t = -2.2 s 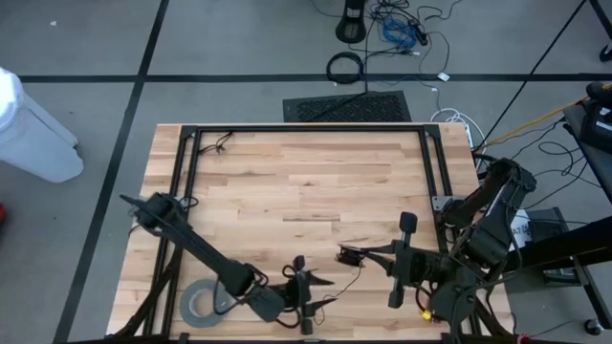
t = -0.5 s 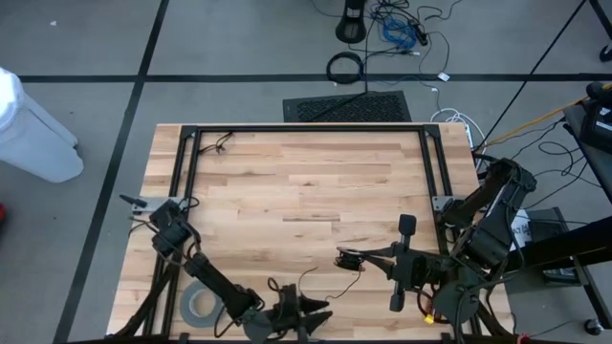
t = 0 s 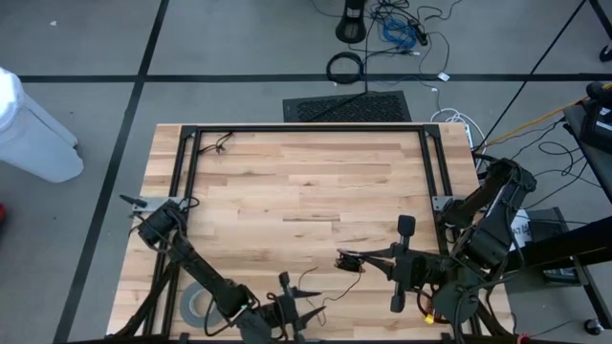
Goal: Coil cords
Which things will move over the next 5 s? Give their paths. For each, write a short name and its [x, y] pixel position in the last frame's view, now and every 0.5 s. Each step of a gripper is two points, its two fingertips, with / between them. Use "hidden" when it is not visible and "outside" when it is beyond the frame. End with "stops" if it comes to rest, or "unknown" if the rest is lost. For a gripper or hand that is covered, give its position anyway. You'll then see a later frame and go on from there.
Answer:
black wire spool: [349, 262] [349, 262] [349, 262] [349, 262] [349, 262] [351, 274] [345, 265] [332, 250] [319, 235] [312, 229] [310, 229]
thin black wire: [327, 297] [327, 297] [327, 297] [327, 295] [326, 286] [310, 267] [299, 257] [300, 257] [300, 257] [319, 259] [325, 261]
robot's left gripper: [322, 293]/[325, 306] [328, 286]/[332, 302] [330, 288]/[332, 298] [333, 292]/[333, 297] [328, 283]/[328, 284] [302, 254]/[302, 254] [289, 240]/[289, 240] [294, 241]/[294, 241] [299, 240]/[299, 240] [321, 252]/[321, 252] [330, 255]/[330, 255]
robot's right gripper: [360, 254]/[360, 254] [360, 254]/[360, 254] [360, 254]/[360, 254] [360, 253]/[360, 253] [360, 254]/[360, 254] [360, 265]/[360, 265] [355, 257]/[355, 257] [337, 246]/[337, 246] [329, 232]/[329, 232] [323, 223]/[323, 223] [321, 224]/[321, 224]

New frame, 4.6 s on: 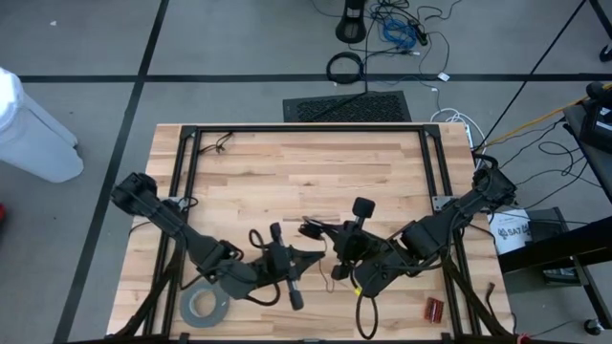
black wire spool: [311, 228] [310, 229] [317, 238] [325, 248] [341, 264] [352, 272] [352, 274] [349, 276] [346, 277] stops
thin black wire: [323, 260] [326, 261] [332, 267] [337, 274] [354, 282] [367, 288] [369, 292] [367, 295] stops
robot's left gripper: [324, 253]/[324, 253] [330, 255]/[330, 255] [332, 260]/[332, 260] [325, 272]/[328, 286] [331, 300]/[331, 319] [357, 299]/[357, 317] [366, 287]/[366, 304] [368, 296]/[366, 313] stops
robot's right gripper: [322, 224]/[322, 224] [321, 225]/[321, 225] [325, 232]/[325, 232] [332, 238]/[332, 238] [353, 257]/[353, 257] [363, 266]/[363, 266] [363, 264]/[363, 264] [359, 263]/[359, 263] [354, 267]/[354, 267] stops

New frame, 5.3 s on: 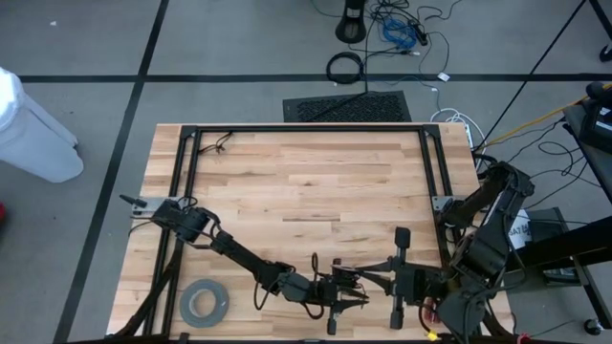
black wire spool: [344, 276] [346, 279] [349, 284] [349, 288] [343, 289] [336, 289] [328, 280] [320, 268] [311, 256] [310, 257] [311, 261]
thin black wire: [363, 296] [360, 291] [340, 284] [320, 280] [310, 278] [303, 277] [306, 278] [312, 281] [317, 283] [320, 287] [323, 290]
robot's left gripper: [367, 300]/[367, 304] [365, 300]/[365, 300] [343, 280]/[343, 280] [312, 268]/[312, 268] [302, 264]/[302, 264] [295, 264]/[295, 264] [294, 265]/[294, 265] [308, 264]/[308, 264] [325, 276]/[325, 276] [329, 278]/[331, 282] [327, 282]/[331, 292]
robot's right gripper: [355, 268]/[355, 268] [356, 269]/[356, 269] [359, 275]/[359, 274] [360, 278]/[360, 278] [351, 284]/[351, 284] [347, 286]/[347, 286] [331, 269]/[331, 269] [320, 247]/[320, 247] [319, 247]/[319, 247] [319, 253]/[319, 253] [320, 256]/[320, 256]

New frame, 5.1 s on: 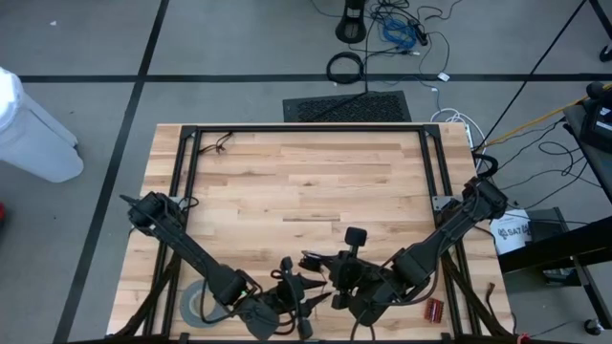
black wire spool: [312, 262] [317, 271] [320, 271] [324, 271] [335, 282] [347, 298] [348, 305] [348, 312] stops
thin black wire: [323, 290] [332, 297] [335, 296] [339, 295] [353, 302] [369, 313] [369, 315] [369, 316] stops
robot's left gripper: [327, 283]/[330, 293] [326, 291]/[329, 305] [320, 302]/[323, 319] [313, 305]/[317, 321] [336, 305]/[340, 322] [362, 311]/[361, 329] [362, 324]/[360, 342] [359, 317]/[359, 336] [358, 319]/[359, 337] [364, 308]/[365, 325] [363, 307]/[364, 311]
robot's right gripper: [320, 256]/[320, 256] [324, 265]/[324, 264] [328, 267]/[328, 267] [332, 264]/[332, 264] [349, 273]/[349, 273] [357, 286]/[357, 286] [357, 299]/[357, 299] stops

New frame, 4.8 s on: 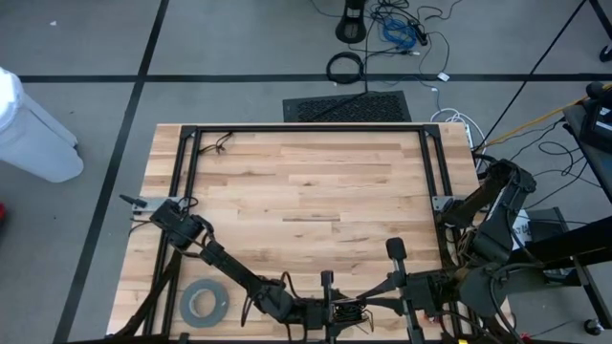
black wire spool: [348, 312] [348, 312] [357, 325] [354, 327] [348, 325] [333, 303] [316, 276] [311, 269] [311, 272] [315, 285] [323, 291]
thin black wire: [368, 322] [368, 319] [354, 305] [333, 308] [317, 311] [311, 310] [308, 305] [321, 301] [320, 303] [326, 306] [341, 308]
robot's left gripper: [365, 308]/[366, 322] [359, 307]/[360, 308] [352, 298]/[352, 298] [329, 309]/[329, 309] [311, 305]/[312, 305] [306, 301]/[306, 301] [309, 292]/[309, 292] [328, 289]/[328, 289] [327, 288]/[327, 288] [327, 297]/[327, 298] [326, 304]/[328, 313]
robot's right gripper: [357, 299]/[357, 299] [357, 299]/[357, 299] [365, 311]/[365, 311] [364, 311]/[364, 311] [358, 315]/[358, 315] [341, 297]/[341, 297] [327, 270]/[327, 270] [323, 265]/[323, 265] [322, 268]/[322, 268] [327, 282]/[327, 282] [333, 283]/[333, 283]

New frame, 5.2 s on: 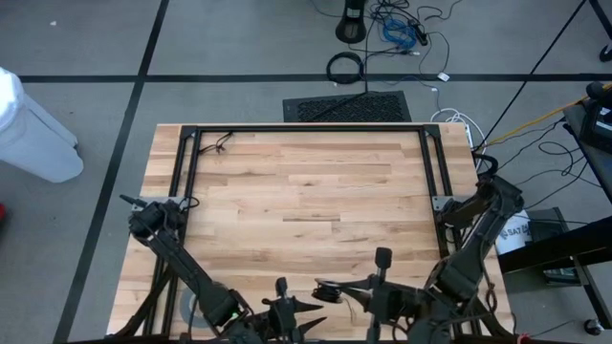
black wire spool: [328, 291] [338, 310] [336, 312] [334, 314] [333, 315] [335, 321] [339, 326] [335, 324] [332, 321] stops
thin black wire: [349, 310] [360, 324] [360, 325] [360, 326] [360, 329] [360, 330] [363, 333] [359, 333] [358, 331] [353, 332] [352, 332]
robot's left gripper: [323, 306]/[326, 317] [339, 327]/[341, 339] [357, 336]/outside [362, 322]/[360, 339] [362, 328]/outside [362, 334]/outside [358, 340]/outside [357, 337]/outside [358, 333]/outside [358, 339]/outside outside
robot's right gripper: [337, 284]/[337, 284] [347, 298]/[347, 298] [359, 317]/[359, 317] [346, 307]/[346, 307] [343, 305]/[343, 305] [343, 308]/[343, 308] [352, 317]/[352, 317] [344, 313]/[344, 313] [344, 313]/[344, 313] [339, 313]/[339, 313] [338, 312]/[338, 312]

